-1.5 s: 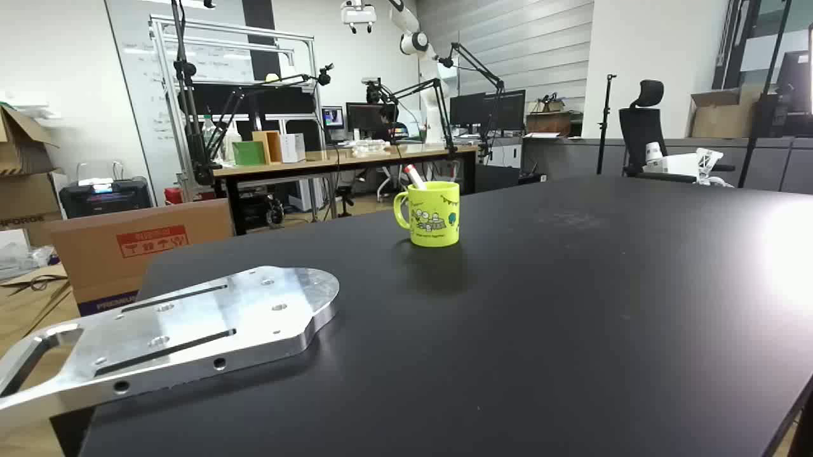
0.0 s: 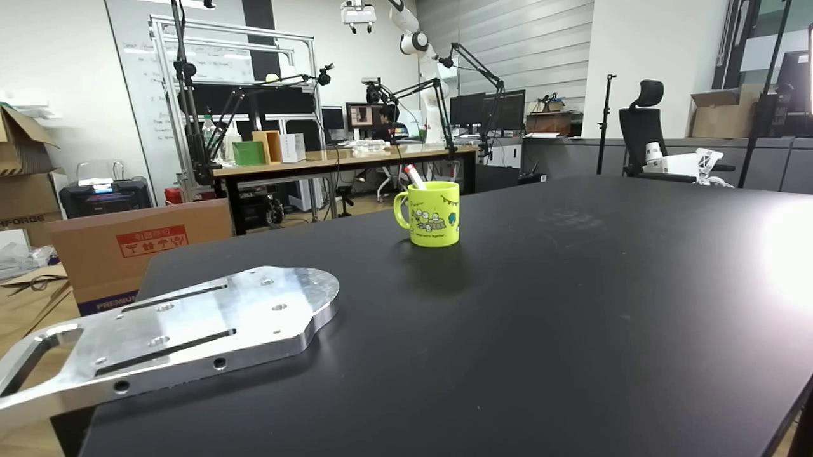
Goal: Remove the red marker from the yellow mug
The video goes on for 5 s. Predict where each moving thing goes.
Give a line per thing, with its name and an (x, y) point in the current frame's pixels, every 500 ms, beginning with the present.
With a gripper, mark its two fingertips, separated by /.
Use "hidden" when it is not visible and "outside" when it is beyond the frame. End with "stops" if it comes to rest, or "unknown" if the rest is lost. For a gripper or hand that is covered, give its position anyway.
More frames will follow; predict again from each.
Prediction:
gripper: outside outside (677, 42)/(667, 30) (621, 57)/(607, 44) (618, 56)/(604, 44) (571, 76)/(552, 71) (512, 115)/(493, 111) (488, 130)/(469, 126) (488, 129)/(470, 125) (467, 126)/(447, 123) (444, 141)/(424, 142)

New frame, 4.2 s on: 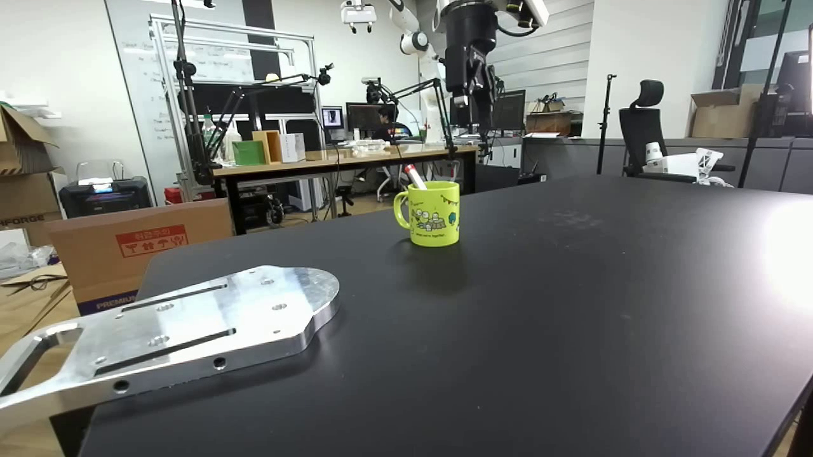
red and white marker: (429, 202) (429, 202) (429, 202) (429, 202) (429, 202) (430, 202) (430, 201) (435, 179) (451, 119) (520, 128) (568, 194)
gripper: (485, 129)/(466, 125) (454, 131)/(434, 128) (440, 146)/(420, 148) (428, 152)/(407, 156) (423, 161)/(402, 168) (422, 174)/(411, 178) (417, 174)/(413, 176) (414, 157)/(409, 159) (437, 96)/(432, 96) (506, 104)/(503, 105) (549, 176)/(546, 178)

